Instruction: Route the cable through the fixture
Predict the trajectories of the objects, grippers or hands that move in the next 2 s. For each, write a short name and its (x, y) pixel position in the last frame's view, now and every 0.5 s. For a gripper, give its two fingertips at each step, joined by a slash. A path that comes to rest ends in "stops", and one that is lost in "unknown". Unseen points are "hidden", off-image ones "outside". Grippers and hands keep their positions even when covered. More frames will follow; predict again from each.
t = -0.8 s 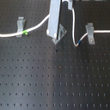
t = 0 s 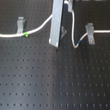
white cable: (69, 6) (66, 12) (61, 15) (57, 17) (55, 19)
robot gripper: (70, 11)/(73, 10) (68, 18)/(70, 16) (62, 20)/(65, 18) (58, 22)/(61, 20) (56, 23)/(58, 22)

